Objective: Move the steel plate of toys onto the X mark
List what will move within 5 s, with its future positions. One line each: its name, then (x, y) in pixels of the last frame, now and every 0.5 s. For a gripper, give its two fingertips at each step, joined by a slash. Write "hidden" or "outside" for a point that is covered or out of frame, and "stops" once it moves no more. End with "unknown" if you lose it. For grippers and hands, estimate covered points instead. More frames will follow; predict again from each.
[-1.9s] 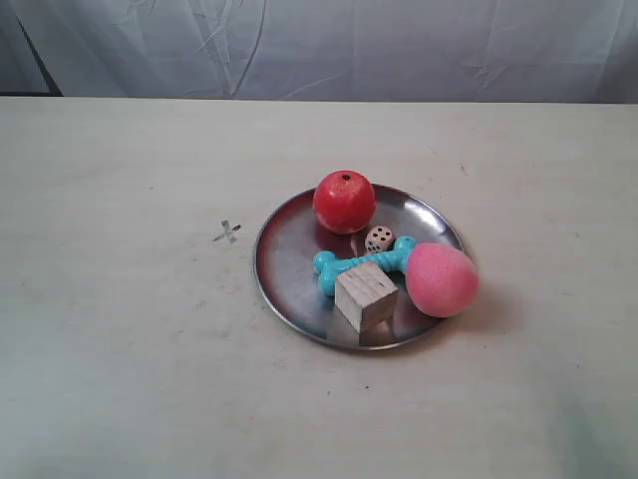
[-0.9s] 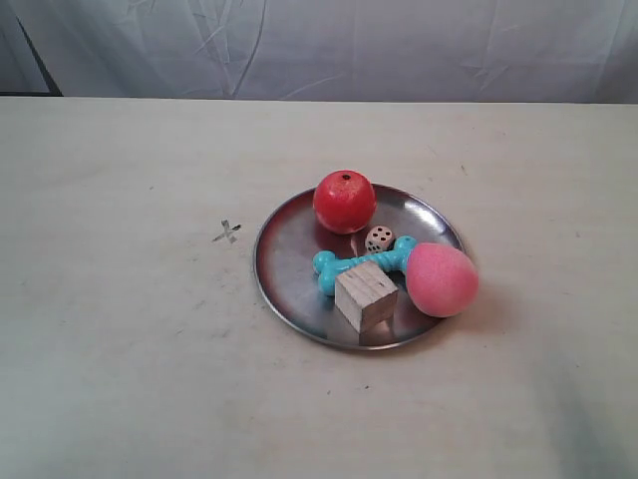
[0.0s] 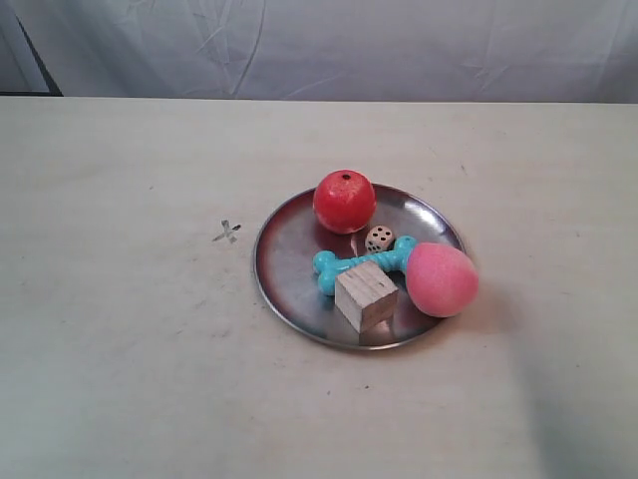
round steel plate of toys: (360, 266) (360, 266) (360, 266) (360, 266) (360, 266) (360, 266) (361, 266) (364, 266) (366, 268) (368, 272) (373, 282)
robot's left gripper: outside (43, 181)/(43, 181) (161, 172)/(168, 159) (236, 252)/(259, 235) (251, 265)/(277, 251) (262, 272)/(289, 260) (257, 279)/(284, 265) (273, 283)/(303, 270) (284, 283)/(289, 280) (289, 280)/(294, 278) (289, 291)/(295, 289)
robot's right gripper: outside (612, 134)/(612, 134) (466, 217)/(504, 228) (459, 227)/(496, 239) (457, 223)/(494, 235) (455, 215)/(492, 227) (435, 227)/(466, 237) (419, 232)/(450, 241) (436, 242)/(441, 242) (441, 249)/(446, 250) (447, 255)/(452, 256)

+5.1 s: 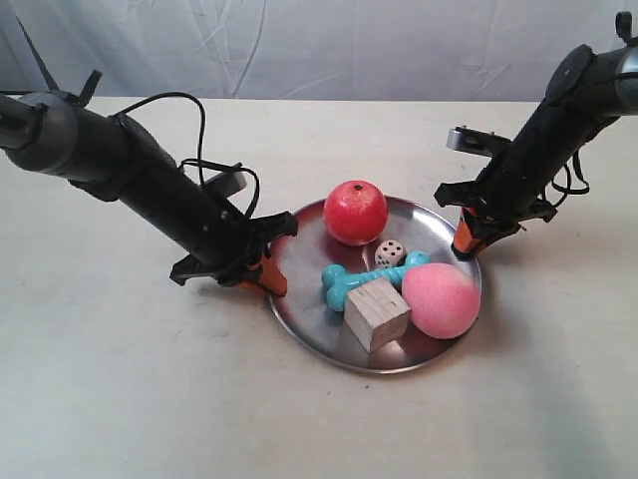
round steel plate of toys: (374, 284) (376, 290) (373, 278) (350, 270) (321, 263) (250, 257) (236, 261) (231, 260) (224, 258) stops
robot's left gripper: (290, 294)/(296, 291) (286, 297)/(292, 295) (282, 295)/(288, 293) (278, 300)/(283, 298) (232, 280)/(237, 278) (145, 274)/(150, 272) (142, 284)/(149, 282) (122, 280)/(138, 272) (120, 281)/(159, 260) (125, 278)/(163, 256) (85, 283)/(124, 259)
robot's right gripper: (449, 256)/(455, 257) (452, 264)/(458, 264) (449, 245)/(455, 245) (450, 247)/(456, 247) (412, 230)/(419, 230) (329, 223)/(336, 222) (322, 227)/(328, 227) (296, 219)/(315, 222) (291, 219)/(312, 222) (296, 218)/(328, 222) (332, 203)/(364, 206)

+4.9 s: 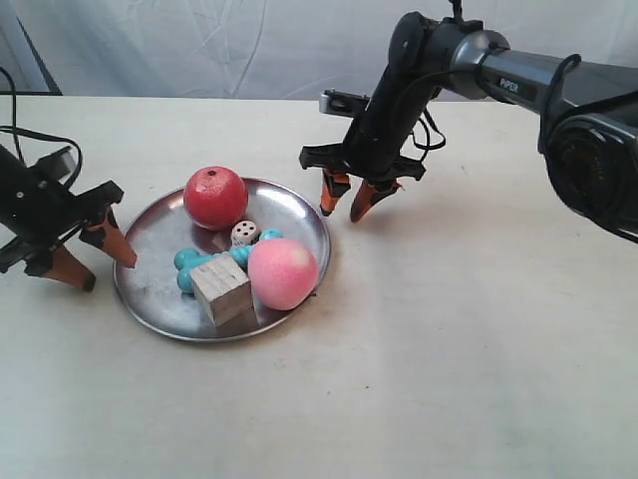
robot's left gripper: (97, 286)/(136, 264) (64, 201)/(65, 200) outside outside stops
robot's right gripper: (323, 212)/(355, 214) (370, 122)/(371, 122) (370, 15)/(370, 14) (436, 229)/(436, 229) (512, 171)/(513, 171) outside outside outside outside outside outside

